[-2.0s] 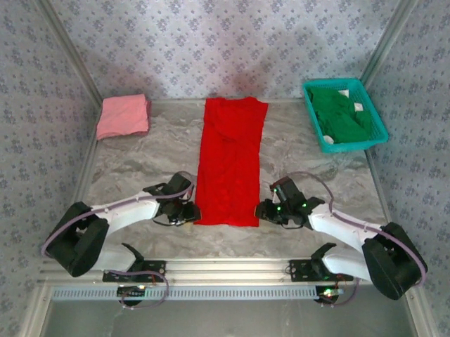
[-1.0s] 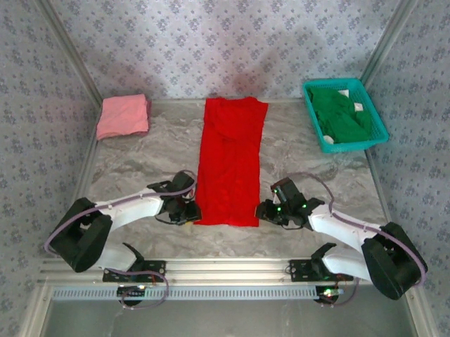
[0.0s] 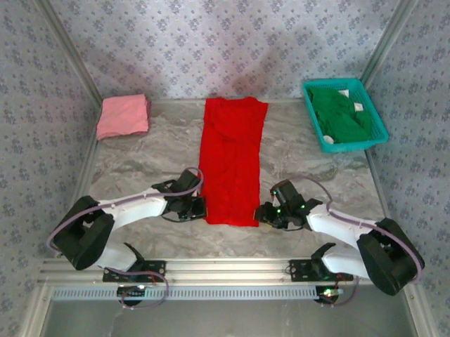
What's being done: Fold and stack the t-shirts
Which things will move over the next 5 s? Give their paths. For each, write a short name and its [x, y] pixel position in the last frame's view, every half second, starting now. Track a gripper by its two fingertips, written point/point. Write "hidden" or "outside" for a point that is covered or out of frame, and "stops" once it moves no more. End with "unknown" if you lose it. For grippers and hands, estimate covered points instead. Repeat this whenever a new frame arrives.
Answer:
red t-shirt: [231, 161] [231, 163] [231, 165] [231, 163] [231, 152] [230, 149] [230, 148] [229, 155] [228, 159] stops
robot's left gripper: [204, 215]/[204, 215] [202, 218]/[202, 218] [203, 222]/[203, 222] [204, 210]/[204, 210] [202, 169]/[202, 169] [200, 142]/[209, 140] [203, 160]/[208, 159] [204, 179]/[207, 179] [191, 192]/[200, 190] [193, 203]/[203, 200] [194, 203]/[204, 200]
robot's right gripper: [255, 218]/[263, 221] [254, 221]/[257, 222] [257, 220]/[258, 221] [265, 213]/[265, 214] [258, 165]/[259, 165] [255, 143]/[261, 145] [252, 158]/[252, 158] [248, 182]/[248, 182] [249, 189]/[249, 189] stops

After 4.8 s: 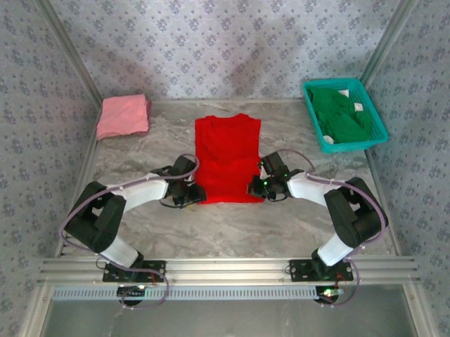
red t-shirt: [228, 159] [228, 159] [229, 158] [229, 159] [228, 160] [228, 160] [228, 160] [228, 160] [227, 161] [229, 170] [229, 168]
robot's left gripper: [193, 203]/[204, 200] [198, 202]/[208, 199] [209, 198]/[213, 197] [202, 198]/[203, 197] [202, 198]/[202, 198] [203, 198]/[203, 198] [203, 198]/[204, 198] [204, 199]/[204, 198] [203, 199]/[203, 199] [200, 219]/[200, 219] [203, 169]/[204, 169]
robot's right gripper: [249, 192]/[249, 192] [249, 192]/[249, 192] [249, 193]/[250, 193] [265, 184]/[269, 187] [254, 199]/[260, 202] [255, 199]/[263, 203] [251, 200]/[258, 203] [250, 197]/[256, 200] [254, 198]/[255, 198] [262, 210]/[262, 210] [265, 169]/[265, 169]

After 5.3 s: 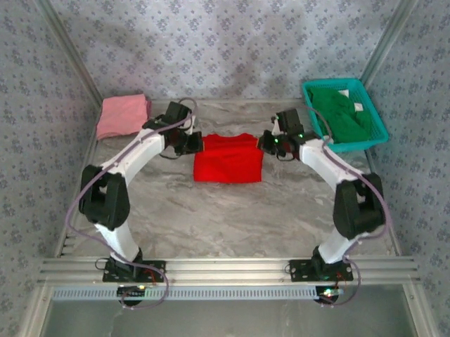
red t-shirt: [228, 159] [228, 154] [227, 153] [228, 153] [233, 152] [220, 143] [179, 118] [148, 103] [132, 103] [131, 107] [130, 112]
robot's left gripper: [201, 149]/[201, 149] [184, 128]/[195, 127] [190, 158]/[204, 154] [195, 156]/[208, 152] [211, 153]/[219, 150] [203, 148]/[204, 147] [167, 108]/[168, 108] [141, 91]/[142, 91] [116, 93]/[117, 93] [68, 107]/[92, 104] [89, 134]/[117, 127]
robot's right gripper: [260, 145]/[260, 145] [255, 126]/[264, 130] [249, 153]/[257, 156] [254, 159]/[257, 161] [255, 157]/[257, 158] [249, 152]/[257, 157] [251, 152]/[262, 155] [254, 161]/[265, 164] [252, 165]/[264, 168] [253, 156]/[266, 157] [278, 146]/[304, 148]

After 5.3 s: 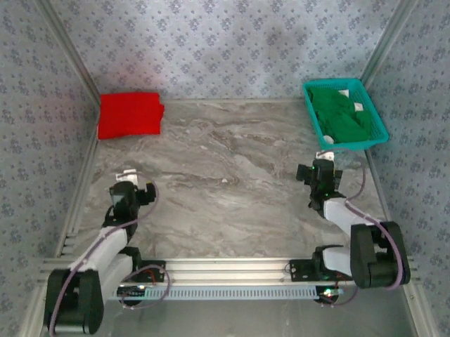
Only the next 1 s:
robot's left gripper: [122, 186]/[147, 182] [127, 168]/[151, 166] [123, 162]/[147, 158]
robot's right gripper: [305, 166]/[330, 170] [302, 163]/[326, 165] [302, 159]/[326, 160]

